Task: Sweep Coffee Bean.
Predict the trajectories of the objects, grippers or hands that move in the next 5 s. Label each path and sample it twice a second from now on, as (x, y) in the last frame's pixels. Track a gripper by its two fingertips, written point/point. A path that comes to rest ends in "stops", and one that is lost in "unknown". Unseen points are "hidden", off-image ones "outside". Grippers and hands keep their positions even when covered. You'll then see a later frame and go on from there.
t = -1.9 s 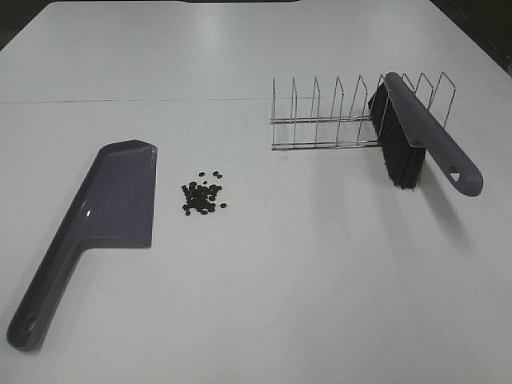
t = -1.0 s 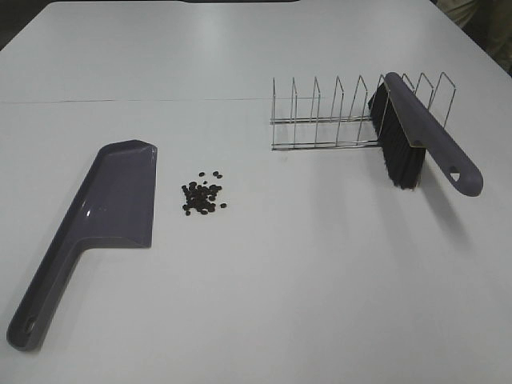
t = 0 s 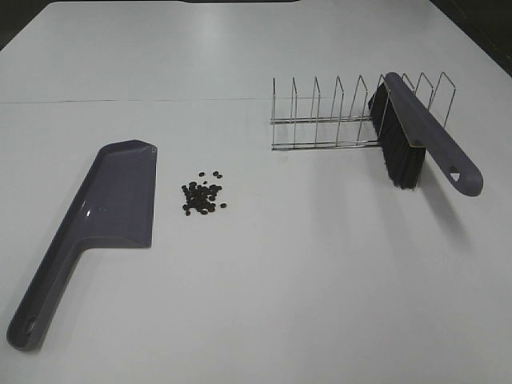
left gripper: outside outside outside outside outside outside (7, 257)/(65, 253) (24, 274)/(97, 271) (34, 275)/(87, 274) (42, 274)/(78, 276) (28, 274)/(60, 279)

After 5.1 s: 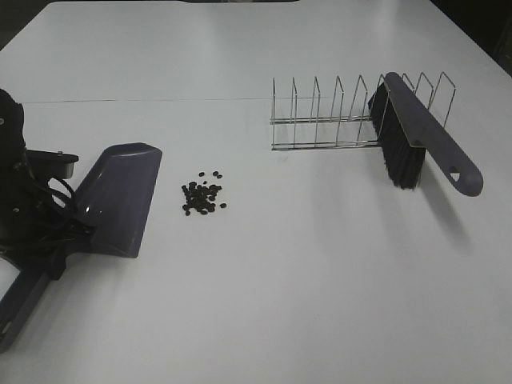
purple-gray dustpan: (88, 226) (83, 229) (70, 225) (73, 215) (76, 214) (79, 214) (82, 214) (82, 214) (82, 214) stops
hand brush with black bristles: (418, 136) (418, 136) (418, 136) (418, 136) (418, 136) (418, 136) (418, 136) (419, 137) (428, 116) (449, 63) (468, 32)
left gripper: (26, 274)/(57, 279) (17, 274)/(47, 281) (0, 265)/(29, 270) (2, 253)/(32, 259) (6, 251)/(36, 258) (11, 250)/(40, 257) (14, 249)/(43, 257) (14, 249)/(44, 257) (14, 250)/(44, 257) (14, 250)/(44, 257) (11, 251)/(40, 259)
right gripper: outside outside outside outside outside outside (388, 128)/(434, 123) (398, 133)/(428, 128) (412, 116)/(435, 110) (435, 66)/(458, 58) (456, 32)/(480, 23)

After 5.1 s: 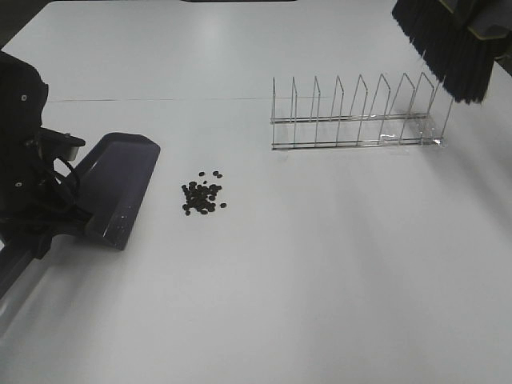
purple-gray dustpan: (78, 217) (77, 212) (95, 207) (109, 211) (113, 215) (117, 217) (116, 218) (110, 224) (103, 238) (104, 241) (105, 243)
hand brush with black bristles: (470, 30) (457, 139) (410, 152) (314, 176) (244, 189) (194, 196) (192, 168) (247, 144) (291, 191) (242, 169) (194, 146)
dark coffee beans: (202, 195) (202, 195) (202, 195) (202, 195) (196, 197) (154, 211) hidden (135, 222) (126, 233) (123, 236) (120, 238)
left gripper: (10, 251)/(39, 259) (8, 245)/(37, 253) (30, 238)/(57, 247) (47, 242)/(72, 253) (51, 246)/(77, 258) (54, 249)/(81, 262) (54, 249)/(81, 262) (47, 258)/(74, 270) (37, 280)/(65, 291) (38, 282)/(67, 294) (39, 284)/(68, 296)
right gripper: (459, 29)/(482, 20) (441, 137)/(464, 128) (390, 153)/(413, 145) (286, 179)/(308, 171) (220, 190)/(242, 180) (174, 196)/(198, 186) (171, 168)/(195, 159) (221, 144)/(246, 135) (263, 191)/(287, 183) (218, 171)/(242, 162) (172, 151)/(197, 142)

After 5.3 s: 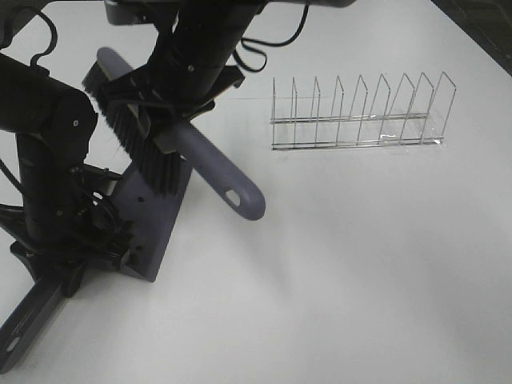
purple-gray dustpan: (106, 244) (111, 223) (116, 201) (122, 194) (125, 195) (124, 187) (118, 193) (112, 202) (109, 205) stops
hand brush with black bristles: (168, 134) (203, 146) (239, 157) (221, 168) (200, 134) (264, 54) (391, 67) (442, 114) (439, 147) (434, 164) (424, 148)
dark coffee beans: (118, 240) (122, 218) (126, 197) (131, 190) (134, 191) (131, 182) (124, 187) (118, 195) (115, 198) stops
left gripper: (40, 286)/(69, 298) (48, 262)/(76, 273) (56, 238)/(83, 248) (63, 229)/(90, 238) (67, 230)/(94, 239) (67, 225)/(94, 233) (61, 234)/(90, 240) (56, 244)/(86, 250) (52, 249)/(82, 255) (49, 252)/(79, 258) (49, 252)/(79, 258)
right gripper: (148, 140)/(174, 131) (185, 150)/(210, 141) (223, 160)/(246, 151) (202, 171)/(224, 162) (182, 136)/(206, 127) (244, 56)/(269, 47) (372, 73)/(398, 64) (426, 119)/(451, 111) (421, 148)/(446, 140) (414, 164)/(438, 157) (405, 149)/(430, 144)

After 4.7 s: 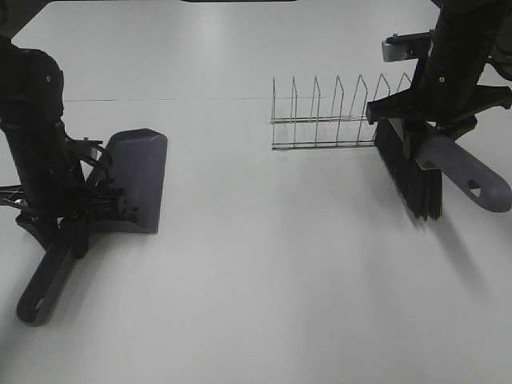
purple-gray dustpan: (107, 208) (107, 209) (106, 209) (106, 209) (106, 210) (111, 201) (126, 174) (131, 180) (134, 183) stops
hand brush with black bristles: (430, 158) (421, 143) (414, 136) (408, 131) (406, 131) (408, 138) stops
dark coffee beans: (112, 200) (111, 201) (111, 201) (111, 202) (111, 202) (115, 193) (132, 168) (134, 175) (136, 179) stops
left gripper: (49, 252)/(79, 258) (49, 252)/(79, 258) (49, 252)/(79, 258) (49, 252)/(79, 258) (49, 252)/(79, 258) (55, 245)/(85, 251) (77, 220)/(106, 223) (79, 224)/(121, 223) (63, 201)/(123, 199) (41, 168)/(114, 166) outside
right gripper: (410, 160)/(434, 154) (403, 144)/(428, 139) (398, 136)/(422, 132) (394, 131)/(418, 129) (393, 130)/(417, 128) (382, 106)/(441, 102) (412, 21)/(485, 14) (435, 55)/(502, 51) (460, 65)/(510, 63) (474, 51)/(510, 48) outside

